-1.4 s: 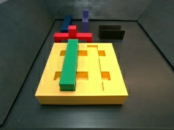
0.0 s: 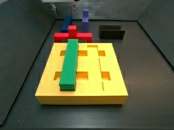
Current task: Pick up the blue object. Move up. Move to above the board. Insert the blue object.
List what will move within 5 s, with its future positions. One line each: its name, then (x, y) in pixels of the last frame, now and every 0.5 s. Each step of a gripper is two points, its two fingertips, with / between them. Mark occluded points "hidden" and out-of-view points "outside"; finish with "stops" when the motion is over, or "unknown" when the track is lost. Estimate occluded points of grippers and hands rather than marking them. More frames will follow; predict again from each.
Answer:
blue rectangular bar: (67, 25) (67, 25) (67, 25) (67, 25) (66, 24) (65, 24) (64, 24) (64, 24) (62, 16) hidden hidden
robot gripper: (57, 16)/(73, 15) (57, 20)/(73, 20) (58, 22)/(73, 22) (58, 24)/(73, 24) (59, 24)/(72, 24) (60, 24)/(70, 24) (61, 24)/(69, 24) (59, 23)/(68, 24) (58, 15)/(67, 15) outside outside

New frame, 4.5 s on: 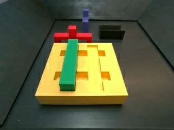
blue rectangular bar: hidden hidden hidden hidden (85, 1) (90, 11) (97, 33) (98, 49) (97, 59) (97, 64) (94, 65)
robot gripper: outside outside outside outside outside (83, 9)/(101, 10) (87, 27)/(105, 27) (89, 47)/(106, 46) (88, 57)/(104, 56) (88, 62)/(103, 61) (86, 61)/(101, 61)

